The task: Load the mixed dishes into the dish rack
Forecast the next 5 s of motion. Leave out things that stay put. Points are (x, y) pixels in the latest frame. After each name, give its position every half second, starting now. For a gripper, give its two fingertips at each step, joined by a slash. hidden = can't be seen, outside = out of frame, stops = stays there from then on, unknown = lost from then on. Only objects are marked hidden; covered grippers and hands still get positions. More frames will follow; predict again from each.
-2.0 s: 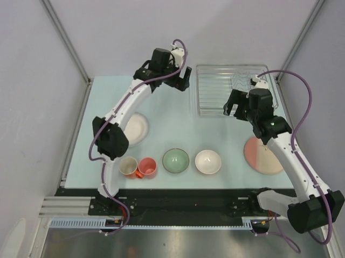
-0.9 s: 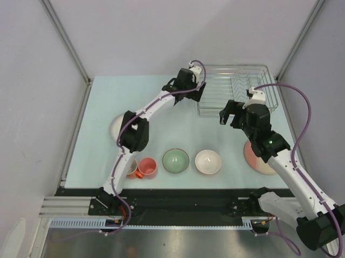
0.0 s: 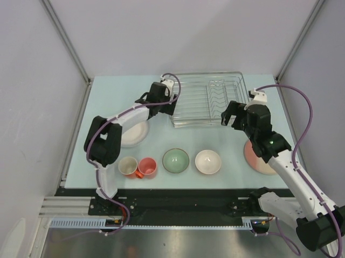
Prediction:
wire dish rack: (209, 100) (198, 105) (194, 108) (192, 108) stops
green bowl: (176, 161) (176, 161) (176, 161) (176, 161) (177, 156) (183, 127) hidden (217, 89) (217, 96) (216, 100) (216, 101)
robot's left gripper: (158, 104)/(173, 109) (149, 114)/(162, 120) (142, 115)/(156, 122) (137, 112)/(153, 121) (127, 106)/(145, 113) (123, 105)/(141, 110) (115, 108)/(133, 111) (109, 115)/(126, 116) (108, 118)/(125, 119) stops
robot's right gripper: (223, 114)/(242, 117) (217, 122)/(234, 123) (189, 148)/(203, 144) (183, 155)/(194, 151) (183, 157)/(185, 156) (189, 142)/(190, 142) (226, 83)/(227, 83) (220, 81)/(221, 81) (221, 90)/(221, 89) (219, 97)/(222, 95) (211, 97)/(226, 90)

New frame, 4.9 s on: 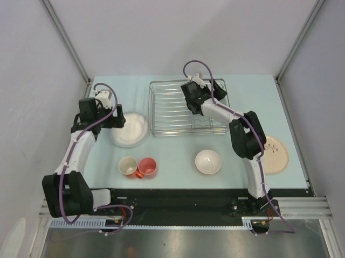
orange bowl with white inside: (208, 162) (208, 162) (208, 162) (208, 162) (208, 162) (209, 158) (222, 118) (224, 111) hidden hidden hidden
robot's right gripper: (213, 100)/(226, 93) (209, 121)/(231, 118) (219, 161)/(238, 164) (215, 161)/(230, 167) (214, 166)/(223, 170) (218, 163)/(219, 164) (238, 119)/(239, 119) (235, 109)/(236, 109) (232, 111)/(233, 110) (228, 116)/(229, 116) (221, 118)/(235, 113)

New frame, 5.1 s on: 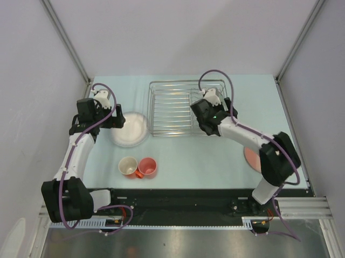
white deep plate: (129, 130) (129, 130) (129, 130) (129, 130) (129, 130) (130, 130) (131, 131) (114, 131) (121, 120) (144, 101) (164, 86)
robot's left gripper: (107, 118)/(124, 119) (105, 119)/(123, 120) (94, 131)/(110, 130) (103, 135)/(117, 134) (109, 131)/(118, 129) (114, 131)/(117, 130) (118, 128)/(118, 128) (98, 125)/(98, 125) (105, 110)/(105, 110) (119, 82)/(120, 82) (159, 77)/(159, 77)
robot's right gripper: (222, 115)/(237, 112) (229, 117)/(249, 121) (189, 126)/(207, 124) (170, 135)/(187, 131) (170, 135)/(188, 132) (172, 135)/(189, 132) (173, 136)/(190, 133) (163, 133)/(180, 129) (162, 119)/(177, 113) (206, 102)/(226, 105) (226, 111)/(244, 118)

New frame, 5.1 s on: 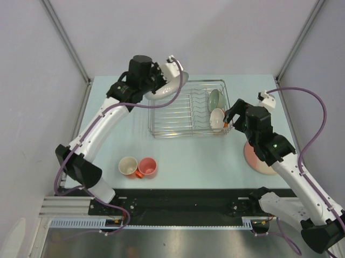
wire dish rack: (190, 109) (190, 109) (190, 109) (190, 109) (190, 109) (189, 112) (185, 117) stops
green bowl: (216, 101) (216, 101) (216, 101) (216, 101) (216, 101) (215, 103) (213, 110) stops
orange bowl with white inside: (219, 119) (219, 119) (219, 119) (219, 119) (219, 119) (218, 122) (215, 130) stops
white deep plate: (167, 86) (188, 74) (198, 83) (198, 81) (199, 83) (197, 87) (195, 95) hidden (195, 98) stops
robot's left gripper: (162, 77)/(162, 77) (181, 68)/(181, 68) (197, 80)/(197, 80) (199, 78)/(199, 78) (199, 81)/(199, 81) (199, 85)/(199, 85) (196, 94)/(196, 94) (195, 88)/(193, 106) (190, 71)/(193, 91) (180, 107)/(184, 127) (167, 129)/(170, 148)
robot's right gripper: (227, 112)/(245, 120) (223, 125)/(240, 132) (224, 128)/(240, 134) (224, 129)/(239, 135) (225, 129)/(239, 135) (226, 129)/(240, 135) (225, 129)/(239, 136) (227, 129)/(243, 137) (267, 145)/(278, 163) (276, 152)/(282, 171) (280, 155)/(286, 174)

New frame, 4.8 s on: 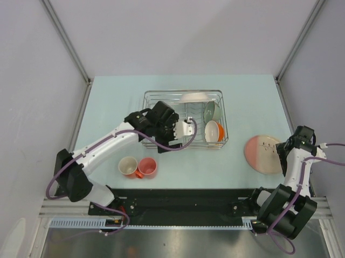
wire dish rack: (184, 119) (184, 119) (184, 119) (184, 119) (184, 119) (184, 119) (184, 119) (184, 117) (187, 111) (189, 108) (189, 105)
green bowl: (212, 112) (212, 112) (212, 112) (212, 112) (212, 112) (212, 112) (212, 112) (213, 111) (215, 106) (216, 102) (216, 101)
orange bowl with white inside: (214, 132) (214, 132) (214, 132) (214, 132) (214, 132) (214, 132) (214, 132) (214, 130) (216, 124) (217, 121) (216, 119)
white deep plate: (195, 98) (195, 98) (195, 98) (195, 98) (195, 98) (195, 98) (195, 98) (196, 96) (199, 90) (201, 87) (201, 85)
pink and cream plate: (266, 155) (266, 155) (266, 155) (262, 154) (254, 154) (251, 154) (248, 154) (245, 156) (239, 157) (224, 160) (210, 163)
robot's left gripper: (169, 130)/(171, 149) (166, 121)/(170, 139) (165, 117)/(170, 134) (163, 122)/(169, 139) (165, 119)/(171, 135) (159, 102)/(167, 120) (159, 130)/(163, 148) (163, 128)/(168, 145) (167, 121)/(173, 137) (172, 118)/(179, 133) (170, 114)/(179, 129)
robot's right gripper: (280, 154)/(285, 173) (271, 156)/(279, 173) (256, 152)/(267, 166) (245, 147)/(259, 158) (236, 154)/(251, 164) (233, 156)/(249, 167) (232, 157)/(247, 168) (227, 159)/(243, 169) (222, 162)/(239, 170) (205, 164)/(224, 165) (186, 167)/(205, 164)

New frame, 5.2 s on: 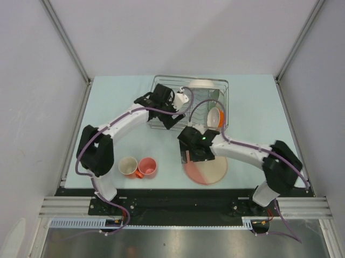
pink and cream plate: (205, 164) (205, 164) (205, 164) (205, 164) (204, 163) (203, 163) (201, 164) (200, 167) (198, 176) (198, 184) (198, 187)
robot's left gripper: (164, 110)/(174, 124) (167, 113)/(176, 129) (176, 136)/(181, 152) (182, 142)/(186, 157) (190, 145)/(194, 158) (193, 146)/(196, 155) (192, 147)/(195, 155) (191, 150)/(191, 150) (185, 161)/(185, 161) (188, 167)/(188, 167) (188, 167)/(188, 167)
robot's right gripper: (187, 161)/(205, 159) (222, 162)/(240, 171) (219, 170)/(235, 180) (213, 160)/(226, 171) (212, 160)/(224, 171) (211, 159)/(223, 170) (209, 161)/(222, 170) (209, 162)/(222, 171) (206, 164)/(220, 172) (206, 183)/(221, 188) (207, 187)/(221, 191)

